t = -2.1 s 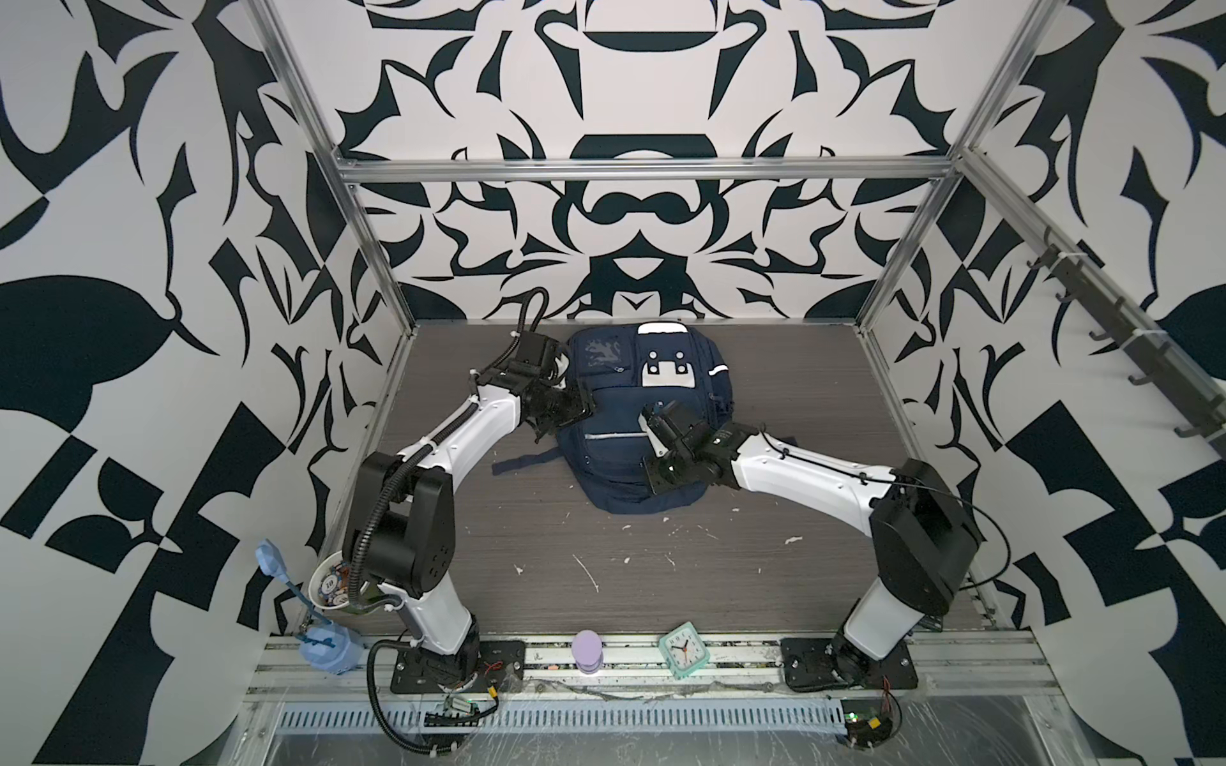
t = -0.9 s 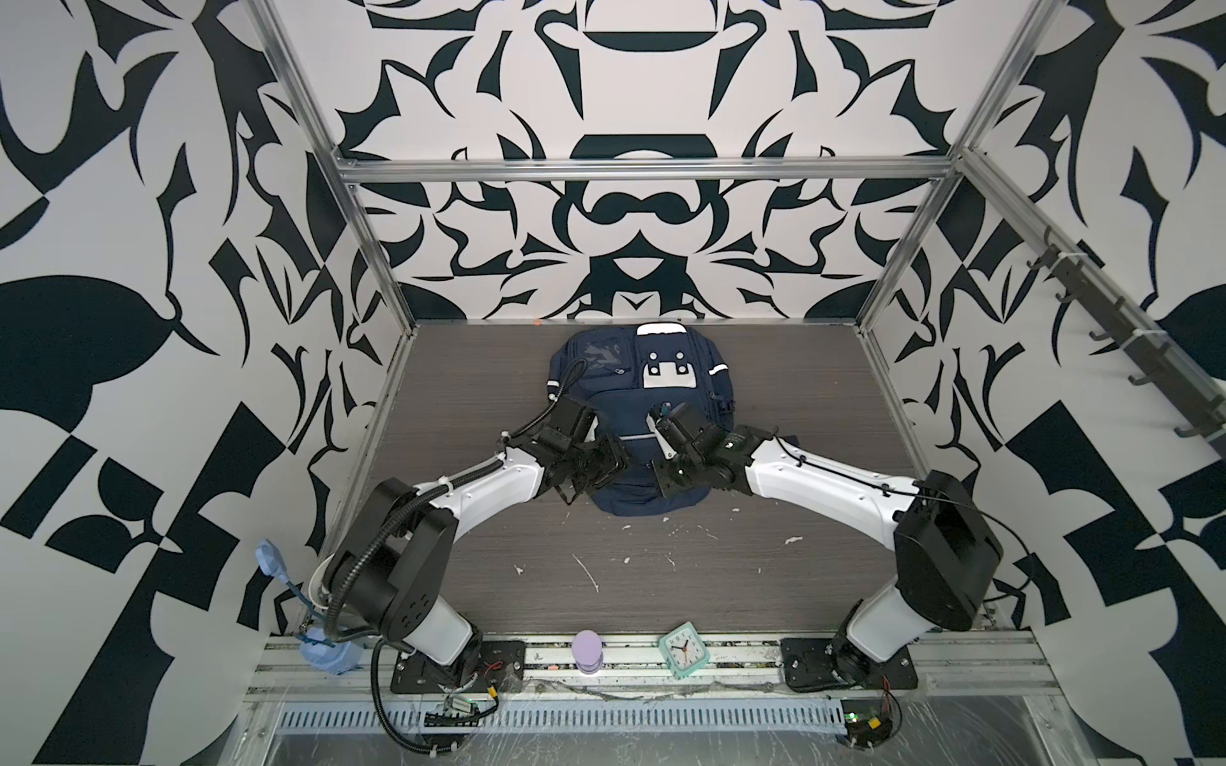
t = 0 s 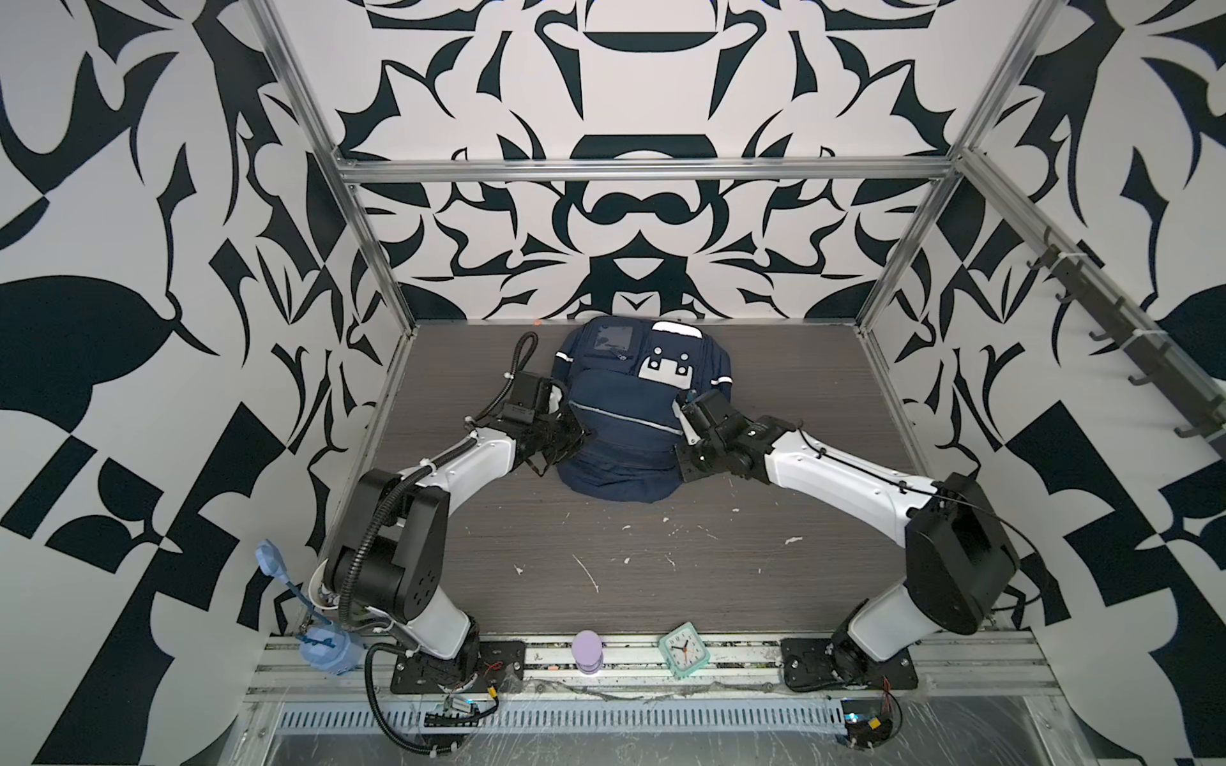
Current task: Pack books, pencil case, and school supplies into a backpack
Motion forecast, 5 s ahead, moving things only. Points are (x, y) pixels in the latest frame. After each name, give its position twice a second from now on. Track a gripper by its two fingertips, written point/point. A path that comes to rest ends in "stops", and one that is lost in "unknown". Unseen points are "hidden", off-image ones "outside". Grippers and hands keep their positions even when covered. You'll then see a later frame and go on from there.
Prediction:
left gripper: (579, 444)/(584, 435) (556, 444)/(561, 435) (578, 439)/(584, 430) (592, 444)/(597, 435) (591, 449)/(596, 439) (592, 451)/(598, 442) (607, 452)/(613, 442) (632, 446)/(637, 436) (638, 432)/(643, 421) (622, 428)/(623, 413) (592, 425)/(592, 408)
right gripper: (688, 475)/(682, 465) (707, 469)/(701, 460) (678, 479)/(671, 469) (670, 472)/(663, 463) (674, 466)/(668, 456) (679, 458)/(673, 449) (691, 447)/(684, 438) (707, 436)/(702, 426) (720, 434)/(717, 420) (730, 439)/(730, 417) (746, 450)/(749, 425)

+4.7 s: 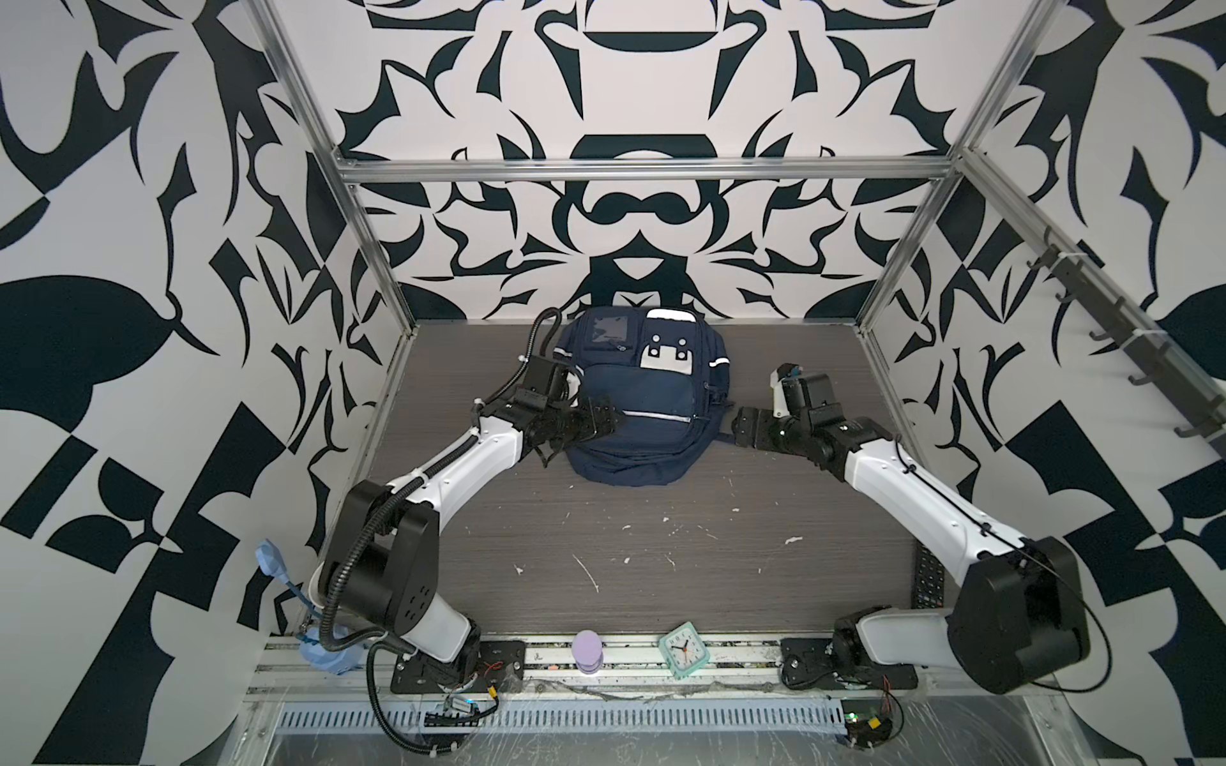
left gripper: (615, 427)/(615, 410) (577, 423)/(577, 406) (550, 446)/(549, 420) (531, 470)/(529, 440) (521, 475)/(519, 444) (513, 467)/(511, 437) (520, 467)/(518, 435) stops
right gripper: (734, 440)/(736, 416) (755, 456)/(759, 431) (756, 466)/(757, 438) (757, 471)/(757, 443) (765, 477)/(766, 448) stops

